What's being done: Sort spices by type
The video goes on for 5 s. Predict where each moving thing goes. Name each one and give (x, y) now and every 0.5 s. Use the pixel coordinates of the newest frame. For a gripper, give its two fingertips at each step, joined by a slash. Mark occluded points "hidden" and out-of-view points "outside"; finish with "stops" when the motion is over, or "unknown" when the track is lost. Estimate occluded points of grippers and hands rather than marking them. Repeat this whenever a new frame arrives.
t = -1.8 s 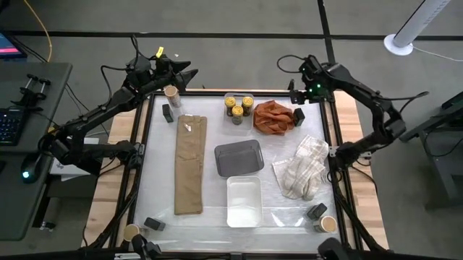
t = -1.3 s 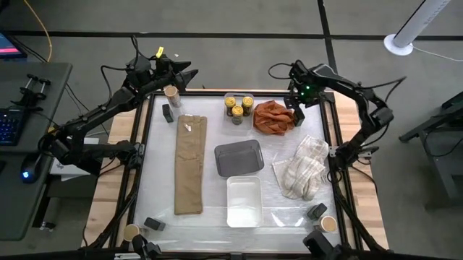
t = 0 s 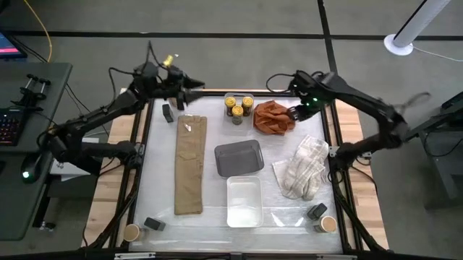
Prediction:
gray plastic tray: (239, 158) (239, 158) (239, 158) (239, 158) (239, 156) (244, 155) (244, 155) (247, 152) stops
black spice box: (295, 113) (257, 144) (252, 158) (250, 157) (254, 157) (257, 160) (255, 161) (255, 157) (256, 149) (257, 146) (257, 144)
robot's left gripper: (206, 86)/(207, 95) (208, 150)/(210, 159) (204, 164)/(204, 165) (213, 151)/(213, 151) (214, 141)/(214, 141) (206, 162)/(206, 162) (223, 171)/(223, 171) (227, 166)/(227, 166) (226, 172)/(226, 172) (213, 160)/(213, 160) (168, 202)/(168, 202)
robot's right gripper: (300, 117)/(304, 115) (259, 147)/(261, 143) (252, 158)/(254, 154) (249, 151)/(250, 146) (253, 148)/(253, 144) (257, 157)/(257, 152) (254, 157)/(255, 152) (258, 152)/(259, 148) (258, 146)/(260, 139) (259, 146)/(260, 135) (252, 129)/(257, 119)

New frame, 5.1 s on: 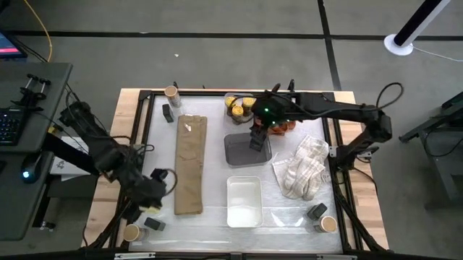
black spice box: (155, 224) hidden hidden hidden hidden hidden hidden (236, 149) (236, 154) stops
robot's left gripper: (161, 208)/(160, 210) (150, 226)/(139, 242) (161, 215)/(154, 234) (158, 214)/(152, 232) (161, 224)/(159, 229) (221, 147)/(222, 152) (238, 139)/(237, 143) (237, 144)/(232, 147) (238, 146)/(232, 148) (248, 140)/(243, 143) (239, 144)/(234, 147)
robot's right gripper: (251, 129)/(257, 119) (252, 145)/(259, 134) (255, 148)/(261, 137) (255, 148)/(262, 136) (260, 147)/(267, 135) (272, 134)/(281, 124) (277, 126)/(287, 119) (279, 122)/(288, 114) stops

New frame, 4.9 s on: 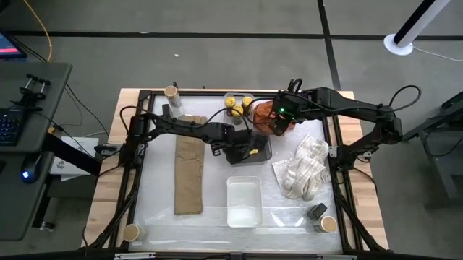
robot's left gripper: (241, 144)/(235, 146) (241, 147)/(235, 151) (239, 141)/(233, 146) (237, 141)/(233, 147) (242, 138)/(244, 147) (240, 140)/(246, 153) (242, 140)/(252, 149) (242, 142)/(253, 151) (242, 144)/(253, 153) stops
robot's right gripper: (277, 121)/(286, 112) (275, 120)/(283, 111) (274, 120)/(283, 111) (273, 123)/(281, 114) (275, 118)/(283, 109) (275, 117)/(284, 108) (275, 117)/(284, 108) (275, 115)/(284, 107) (274, 111)/(283, 103) stops

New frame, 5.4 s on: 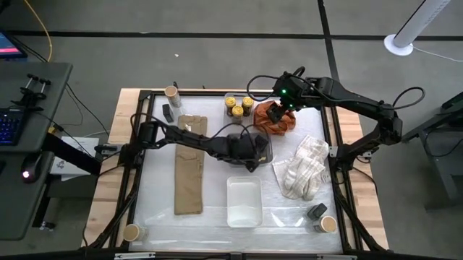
gray plastic tray: (248, 149) (242, 153) stops
black spice box: (260, 145) (253, 153) (250, 156) stops
black spice box: hidden hidden (239, 156) (238, 153) (238, 149) (242, 147) (243, 140) (244, 135) (244, 135) (248, 135) (246, 141)
robot's left gripper: (240, 147)/(251, 158) (235, 147)/(244, 158) (235, 147)/(240, 155) (236, 133)/(240, 142) (238, 145)/(239, 155) (244, 143)/(246, 154) (243, 138)/(246, 148) (245, 132)/(247, 143) (247, 130)/(250, 141) (245, 129)/(249, 145) (207, 133)/(212, 148)
robot's right gripper: (271, 109)/(280, 101) (271, 108)/(280, 100) (271, 107)/(280, 99) (271, 108)/(279, 99) (258, 131)/(263, 124) (249, 141)/(255, 134) (246, 142)/(255, 137) (243, 136)/(252, 132) (241, 136)/(249, 133) (248, 136)/(253, 134) (245, 141)/(248, 139)

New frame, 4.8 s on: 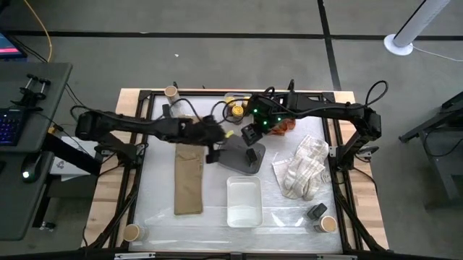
black spice box: (251, 134) (238, 151) (239, 149) (237, 150) (235, 152) (235, 151) stops
robot's left gripper: (223, 132)/(226, 148) (200, 131)/(207, 144) (203, 128)/(210, 141) (204, 130)/(211, 143) (212, 135)/(218, 148) stops
robot's right gripper: (250, 136)/(254, 133) (239, 152)/(243, 150) (244, 148)/(249, 146) (242, 152)/(247, 150) (240, 154)/(246, 151) (239, 154)/(245, 151) (239, 152)/(245, 147) (263, 157)/(263, 156) (262, 155)/(262, 155) (261, 155)/(261, 155) (255, 155)/(255, 155)

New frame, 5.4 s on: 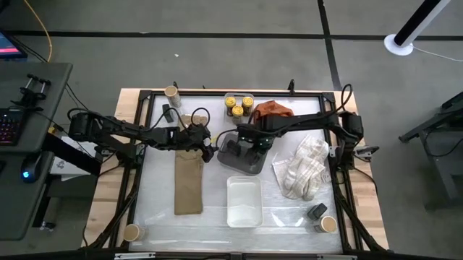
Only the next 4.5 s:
robot's left gripper: (211, 137)/(219, 148) (211, 137)/(219, 148) (211, 137)/(219, 148) (211, 137)/(219, 148) (211, 137)/(219, 148) (211, 137)/(219, 148) (211, 137)/(219, 147) (211, 137)/(219, 147) (209, 145)/(217, 156) (209, 152)/(216, 163)
robot's right gripper: (261, 149)/(261, 149) (244, 145)/(244, 145) (243, 145)/(243, 145) (243, 145)/(243, 145) (242, 147)/(242, 147) (239, 151)/(239, 151) (234, 152)/(234, 152) (230, 154)/(230, 154) (236, 155)/(236, 155) (235, 156)/(235, 156)

